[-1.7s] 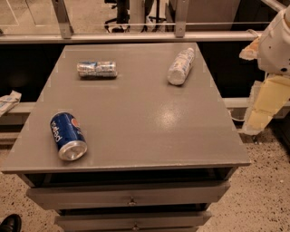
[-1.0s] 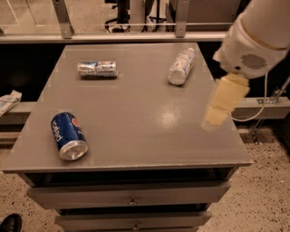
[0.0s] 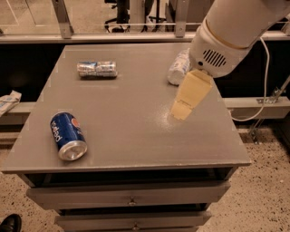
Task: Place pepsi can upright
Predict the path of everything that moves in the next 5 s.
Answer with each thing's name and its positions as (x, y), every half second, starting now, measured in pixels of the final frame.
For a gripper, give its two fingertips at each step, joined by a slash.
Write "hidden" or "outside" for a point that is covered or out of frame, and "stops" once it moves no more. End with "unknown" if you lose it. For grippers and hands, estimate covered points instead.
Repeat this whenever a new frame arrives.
blue pepsi can: (68, 136) (68, 136) (68, 136) (68, 136) (68, 136) (68, 136) (68, 136) (68, 136) (68, 136) (68, 136) (74, 130)
robot gripper: (173, 121)/(193, 54) (151, 115)/(175, 52) (111, 106)/(150, 54) (76, 100)/(130, 57) (70, 103)/(127, 60) (61, 111)/(122, 69) (45, 129)/(111, 88) (31, 143)/(102, 104) (30, 149)/(101, 111) (44, 145)/(101, 115) (56, 138)/(97, 118)

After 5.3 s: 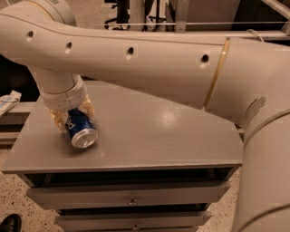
blue pepsi can: (79, 124) (73, 112) (67, 100) (61, 87) (59, 81) (60, 84) (64, 94) (57, 81) (55, 79) (55, 79) (56, 82)
robot gripper: (63, 133)/(94, 120) (54, 119)/(83, 105) (46, 106)/(73, 89) (37, 91)/(64, 73) (33, 85)/(61, 67) (35, 87)/(62, 70) (41, 95)/(66, 77) (35, 81)/(61, 62) (34, 78)/(59, 59) (34, 79)/(59, 59) (36, 82)/(61, 63)

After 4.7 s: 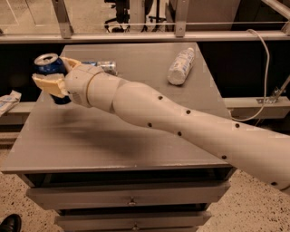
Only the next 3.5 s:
blue pepsi can: (54, 78) (58, 84) (61, 92) (65, 100) (67, 105) (67, 108) stops
robot gripper: (34, 78)/(58, 58) (38, 83)/(63, 65) (42, 92)/(66, 72) (46, 101)/(70, 81) (48, 110)/(74, 86) (50, 118)/(78, 90) (56, 126)/(93, 85) (70, 128)/(113, 77)

